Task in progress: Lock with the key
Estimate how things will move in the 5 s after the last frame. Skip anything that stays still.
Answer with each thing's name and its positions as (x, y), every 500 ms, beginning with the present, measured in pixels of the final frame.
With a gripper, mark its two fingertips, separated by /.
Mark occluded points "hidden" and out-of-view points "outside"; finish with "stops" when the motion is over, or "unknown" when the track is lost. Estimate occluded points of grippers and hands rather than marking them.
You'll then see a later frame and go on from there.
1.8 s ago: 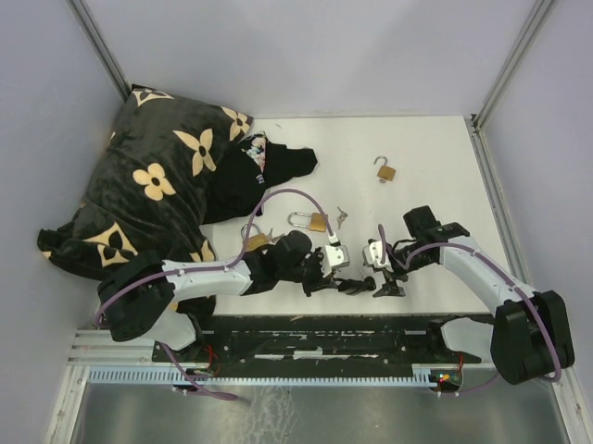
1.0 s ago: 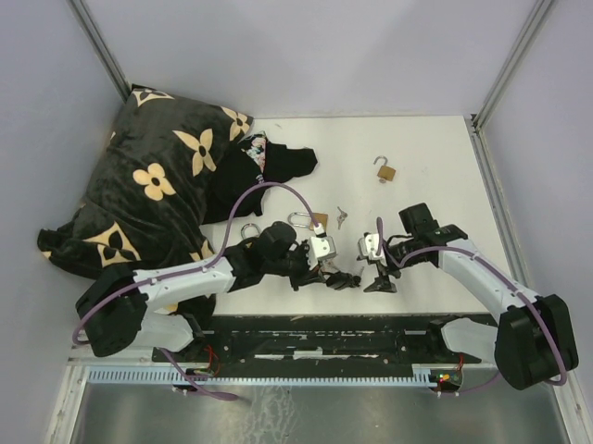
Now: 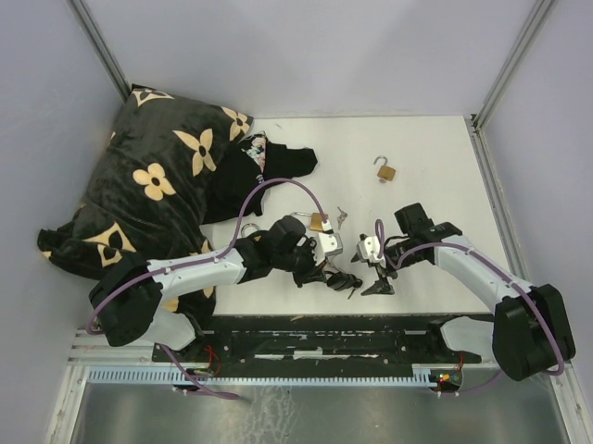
black padlock with keys: (337, 278) (335, 278) (333, 278) (331, 279) (328, 279) (322, 278) (315, 277) (307, 280) (300, 282) stops
robot's left gripper: (326, 278)/(326, 278) (326, 277)/(326, 277) (323, 280)/(323, 280) (321, 281)/(321, 281) (319, 283)/(319, 283) (318, 282)/(318, 282) (309, 276)/(309, 276) (293, 282)/(293, 282) (292, 278)/(292, 278) (294, 277)/(294, 277) (300, 277)/(300, 277)
robot's right gripper: (361, 293)/(352, 262) (348, 287)/(340, 262) (347, 288)/(339, 269) (339, 286)/(335, 278) (335, 282)/(333, 279) (334, 282)/(333, 277) (323, 278)/(322, 274) (301, 287)/(300, 282) (296, 285)/(296, 281) (294, 287)/(293, 278) (289, 288)/(288, 277)

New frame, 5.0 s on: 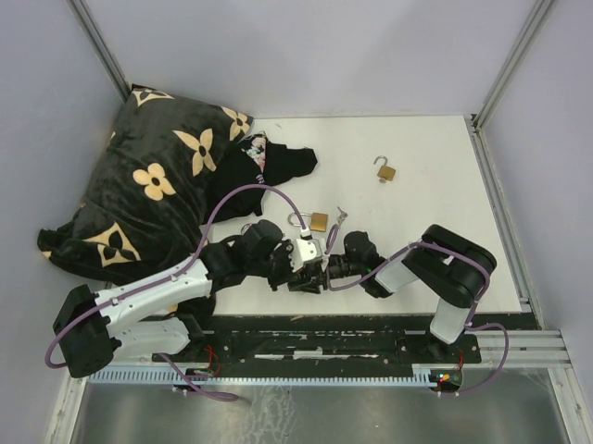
robot's right gripper: (289, 288)/(288, 277) (292, 288)/(291, 268) (291, 289)/(289, 269) (287, 284)/(286, 278) (287, 285)/(286, 277) (287, 284)/(286, 276) (288, 282)/(287, 274) (289, 282)/(288, 273) (290, 281)/(288, 273) (290, 280)/(289, 271) (295, 276)/(295, 268)

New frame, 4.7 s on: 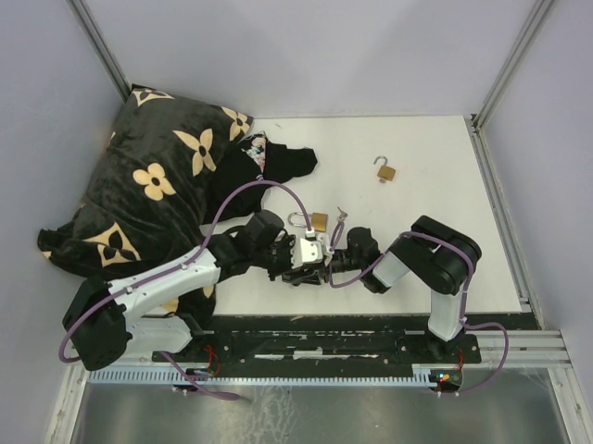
black padlock with keys: (300, 275) (306, 270) (312, 267) (319, 263) (327, 259) (328, 259) (327, 259) (328, 259) (331, 260) stops
robot's left gripper: (296, 272)/(296, 272) (297, 270)/(297, 270) (304, 264)/(304, 264) (312, 263)/(312, 263) (318, 263)/(318, 263) (315, 263)/(315, 263) (314, 258)/(314, 258) (316, 260)/(316, 260) (318, 260)/(318, 260) (322, 262)/(322, 262) (326, 258)/(326, 258)
robot's right gripper: (290, 279)/(289, 271) (299, 275)/(298, 267) (304, 269)/(304, 261) (315, 268)/(314, 259) (320, 266)/(319, 258) (319, 265)/(319, 257) (319, 261)/(319, 253) (320, 262)/(321, 254) (322, 262)/(322, 255) (326, 262)/(326, 255) (328, 261)/(328, 254)

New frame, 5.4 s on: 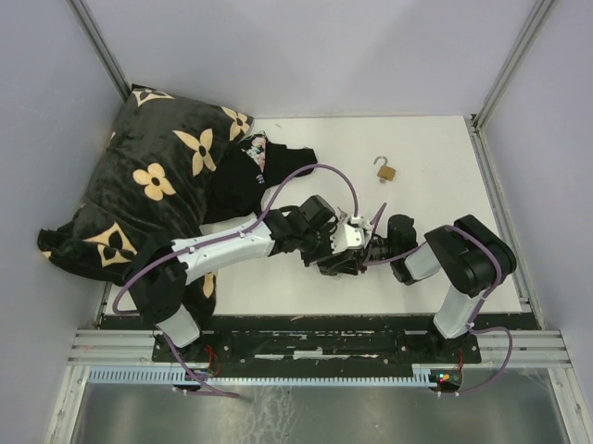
black padlock with keys: (335, 263) (337, 252) (340, 240) (352, 240) (366, 255) (370, 259) stops
robot's left gripper: (322, 264)/(322, 264) (324, 250)/(324, 250) (326, 235)/(327, 241) (313, 245)/(317, 264) (309, 260)/(316, 279) (303, 239)/(317, 249) (304, 254)/(317, 252) (331, 260)/(341, 258) (357, 256)/(359, 256) (356, 250)/(358, 249) (361, 249)/(364, 248)
robot's right gripper: (326, 265)/(326, 258) (329, 252)/(328, 244) (337, 239)/(335, 232) (347, 232)/(345, 225) (352, 239)/(352, 239) (379, 244)/(379, 223) (370, 248)/(384, 236) (364, 256)/(380, 250) (364, 255)/(377, 251) (367, 244)/(374, 244) (361, 248)/(367, 249)

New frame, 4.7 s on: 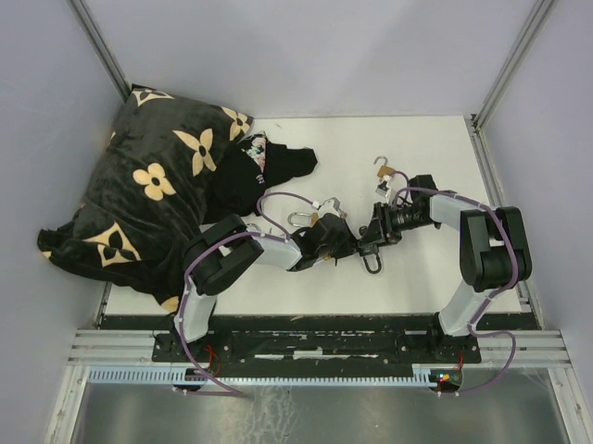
black padlock with keys: (370, 254) (373, 258) (383, 235) (379, 201) (380, 189) (379, 193) (371, 201) (371, 211) (365, 215) (361, 214) (355, 204)
robot's left gripper: (360, 248)/(362, 248) (360, 248)/(363, 247) (347, 242)/(357, 241) (355, 222)/(364, 226) (374, 203)/(378, 205) (376, 201)/(376, 201) (363, 208)/(363, 208) (361, 214)/(361, 214) (356, 218)/(356, 218) (353, 218)/(353, 218) (333, 202)/(335, 209)
robot's right gripper: (359, 245)/(365, 247) (364, 246)/(370, 247) (377, 222)/(381, 223) (381, 177)/(382, 180) (383, 167)/(382, 171) (383, 174)/(383, 177) (378, 196)/(380, 192) (376, 211)/(378, 205) (373, 218)/(374, 212) (365, 217)/(366, 211) (363, 204)/(363, 199)

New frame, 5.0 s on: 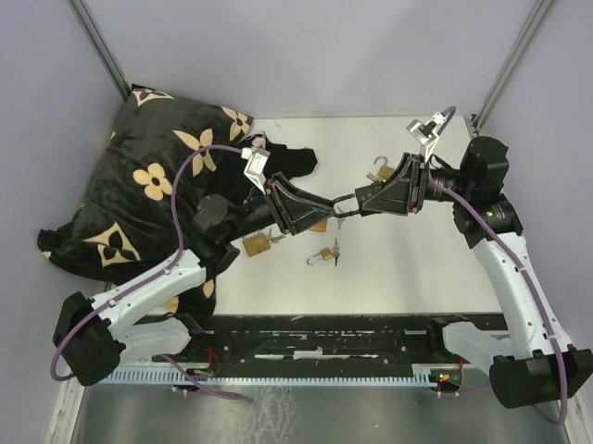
black padlock with keys: (355, 203) (355, 198) (356, 200) (358, 201) (360, 202) (363, 199) (375, 191) (375, 186) (380, 180) (384, 189) (386, 195)
robot's left gripper: (333, 202)/(335, 209) (338, 200)/(340, 205) (342, 202)/(343, 205) (344, 203)/(344, 203) (347, 206)/(347, 206) (352, 203)/(352, 203) (367, 191)/(367, 191) (371, 187)/(371, 187) (380, 179)/(380, 179) (384, 198)/(384, 198) (377, 207)/(377, 207)
robot's right gripper: (363, 202)/(363, 198) (364, 196)/(364, 192) (364, 199)/(363, 194) (364, 201)/(363, 197) (365, 202)/(365, 197) (366, 198)/(365, 193) (367, 195)/(369, 189) (368, 190)/(369, 184) (371, 188)/(372, 180) (374, 203)/(374, 194) (372, 210)/(372, 203)

